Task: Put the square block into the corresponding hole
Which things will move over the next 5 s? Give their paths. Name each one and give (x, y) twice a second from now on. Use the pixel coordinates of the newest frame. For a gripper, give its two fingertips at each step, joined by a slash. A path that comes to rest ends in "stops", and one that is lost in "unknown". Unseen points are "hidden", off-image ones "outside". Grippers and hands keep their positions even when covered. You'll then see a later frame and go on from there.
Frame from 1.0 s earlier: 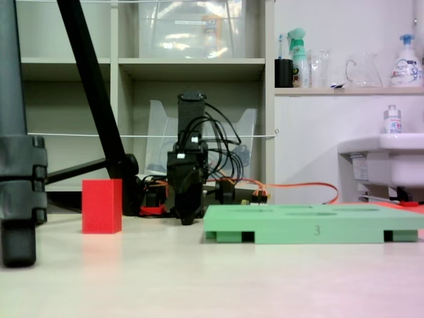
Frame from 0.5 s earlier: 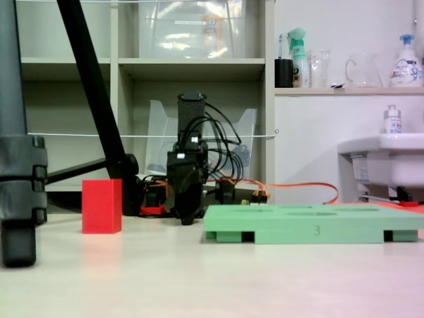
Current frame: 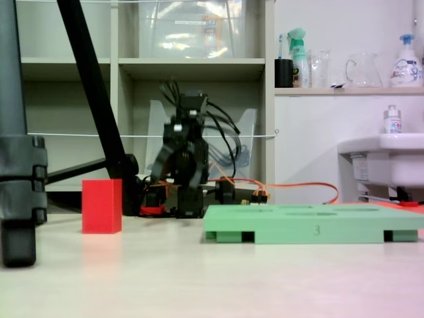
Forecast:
red square block: (102, 206) (102, 206) (102, 206) (102, 206) (140, 192) (187, 174) (234, 157) (258, 164) (277, 177) (295, 190) (296, 196)
black robot gripper: (153, 184)/(192, 188) (108, 121)/(142, 134) (84, 167)/(129, 177) (77, 189)/(126, 198) (116, 182)/(162, 187) (164, 168)/(207, 170) (212, 154)/(252, 153) (237, 162)/(276, 160) (256, 176)/(294, 173) (275, 190)/(312, 186) (248, 169)/(272, 166)

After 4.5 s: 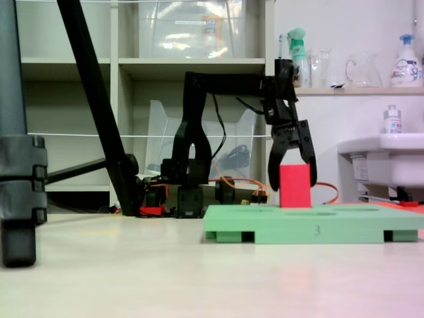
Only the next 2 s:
red square block: (295, 190) (296, 196) (297, 201) stops
black robot gripper: (275, 190)/(312, 186) (248, 169)/(272, 166) (221, 147)/(231, 146) (191, 177)/(195, 177) (187, 210)/(191, 210)

